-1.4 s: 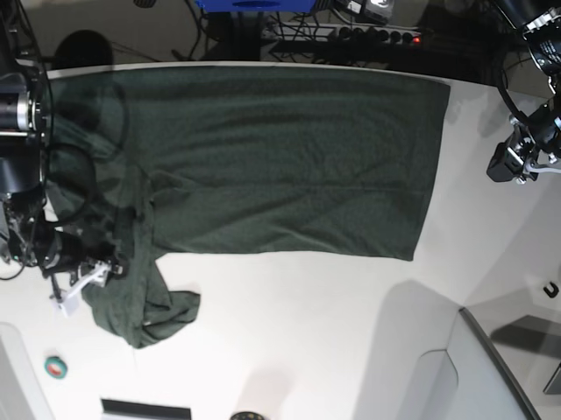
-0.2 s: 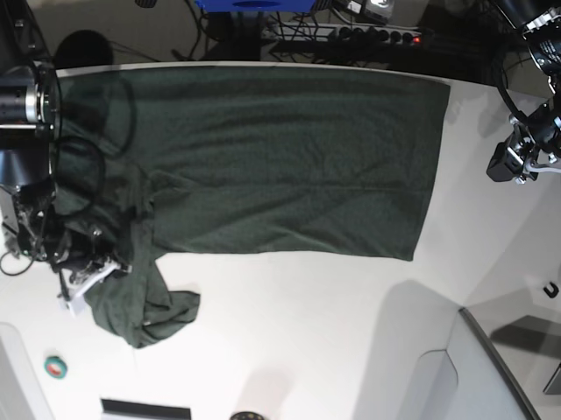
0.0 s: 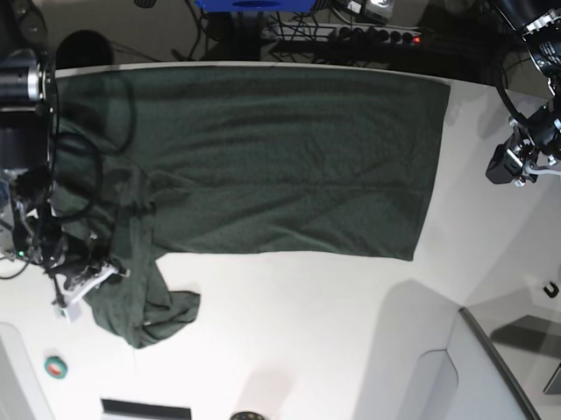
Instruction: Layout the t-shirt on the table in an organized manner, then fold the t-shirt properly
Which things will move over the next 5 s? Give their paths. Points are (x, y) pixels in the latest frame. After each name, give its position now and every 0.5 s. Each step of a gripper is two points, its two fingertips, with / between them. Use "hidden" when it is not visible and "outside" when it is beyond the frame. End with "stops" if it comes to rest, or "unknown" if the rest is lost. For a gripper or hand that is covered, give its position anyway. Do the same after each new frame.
robot's left gripper: (497, 169)/(492, 180) (497, 168)/(492, 179) (496, 163)/(491, 174) stops
robot's right gripper: (122, 280)/(120, 280) (113, 271)/(101, 264) (121, 261)/(110, 254) (117, 254)/(116, 254) (127, 271)/(126, 271) (129, 255)/(128, 255) (135, 258)/(129, 255) (135, 263)/(134, 262) (130, 237)/(130, 237) (136, 243)/(121, 235) (135, 244)/(121, 237)

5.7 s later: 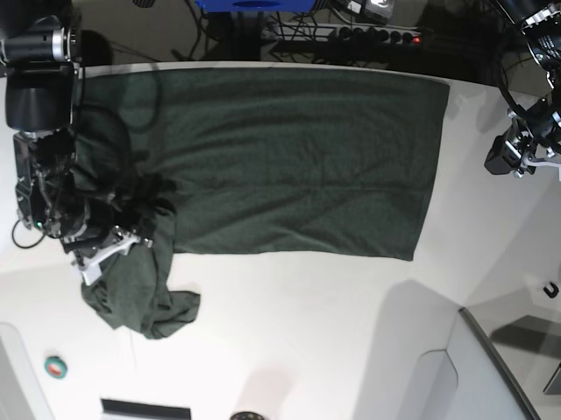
robot's right gripper: (151, 241)/(137, 233) (148, 243)/(144, 241) (153, 245)/(152, 244) (195, 176)/(194, 176) (196, 137)/(183, 136) (177, 218)/(164, 212) (156, 216)/(143, 211) (164, 208)/(151, 202) (170, 208)/(157, 203) (138, 215)/(126, 206) (100, 225)/(90, 216)

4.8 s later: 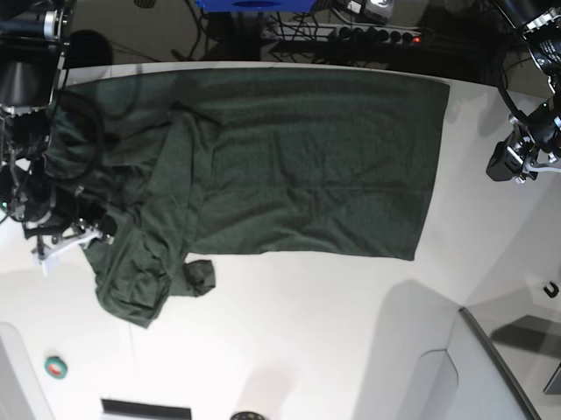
robot's left gripper: (498, 166)/(492, 177) (498, 164)/(493, 175) (498, 163)/(493, 174) (498, 165)/(493, 176) (492, 155)/(487, 166) (492, 156)/(487, 167) (492, 156)/(487, 167) (492, 156)/(487, 167) (492, 156)/(487, 167) (498, 158)/(493, 169) (499, 159)/(495, 170)
robot's right gripper: (115, 237)/(104, 229) (85, 223)/(85, 222) (60, 207)/(60, 207) (109, 236)/(92, 223) (144, 223)/(130, 215) (142, 218)/(128, 210) (143, 212)/(129, 203) (137, 208)/(135, 207) (137, 217)/(136, 217) (168, 201)/(167, 201) (252, 130)/(251, 130)

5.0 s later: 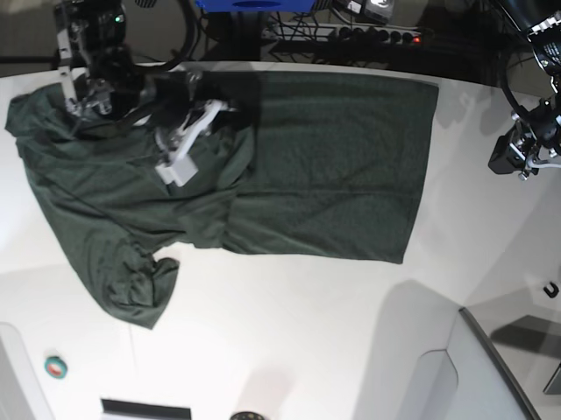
robot's left gripper: (499, 159)/(495, 170) (537, 160)/(534, 172) (559, 134)/(558, 147) (559, 132)/(557, 144) (559, 134)/(557, 146) (559, 142)/(559, 154) outside/(559, 159) outside/(559, 159) (486, 172)/(477, 178) (391, 168)/(391, 168) (403, 133)/(403, 133)
robot's right gripper: (252, 130)/(251, 130) (235, 184)/(218, 181) (201, 225)/(184, 219) (194, 232)/(177, 226) (189, 224)/(187, 223) (232, 217)/(231, 217) (362, 182)/(361, 182) (388, 158)/(382, 162) (132, 245)/(127, 243) (47, 179)/(46, 178) (50, 155)/(50, 155)

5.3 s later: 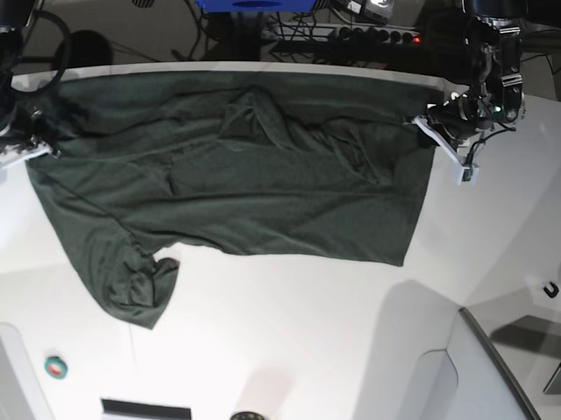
dark green t-shirt: (220, 172) (250, 167) stops
robot's left gripper: (423, 140)/(423, 140) (474, 135)/(474, 135) (478, 176)/(478, 176) (480, 173)/(479, 173) (486, 190)/(486, 190) (490, 228)/(462, 243) (463, 239)/(435, 253) (438, 245)/(438, 245) (446, 249)/(445, 249) (451, 255)/(451, 255) (461, 225)/(460, 225)
robot's right gripper: (50, 157)/(50, 157) (47, 183)/(47, 183) (85, 260)/(65, 250) (103, 248)/(83, 240) (108, 245)/(103, 243) (105, 244)/(105, 244) (104, 241)/(104, 241) (104, 240)/(104, 240) (103, 247)/(103, 247) (89, 259)/(88, 259) (88, 242)/(87, 242)

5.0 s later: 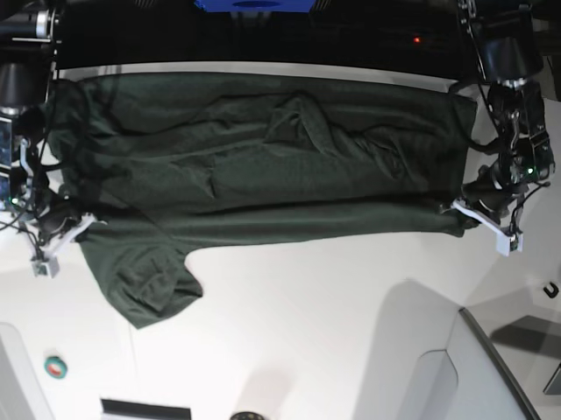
dark green t-shirt: (248, 168) (244, 160) (241, 151) (240, 148) (240, 148) (240, 148) (239, 146) (240, 142) (242, 139) stops
robot's left gripper: (461, 225)/(460, 225) (485, 212)/(485, 212) (476, 180)/(475, 180) (470, 169)/(469, 170) (469, 170)/(469, 170) (469, 170)/(469, 171) (470, 171)/(469, 171) (472, 179)/(471, 180) (474, 179)/(473, 179) (470, 157)/(469, 157) (467, 146)/(467, 146)
robot's right gripper: (88, 242)/(87, 242) (75, 224)/(74, 224) (78, 185)/(77, 185) (72, 230)/(50, 225) (104, 241)/(84, 238) (95, 238)/(95, 238) (78, 244)/(78, 244) (63, 223)/(63, 223) (41, 186)/(40, 186) (40, 145)/(39, 145) (49, 130)/(48, 130)

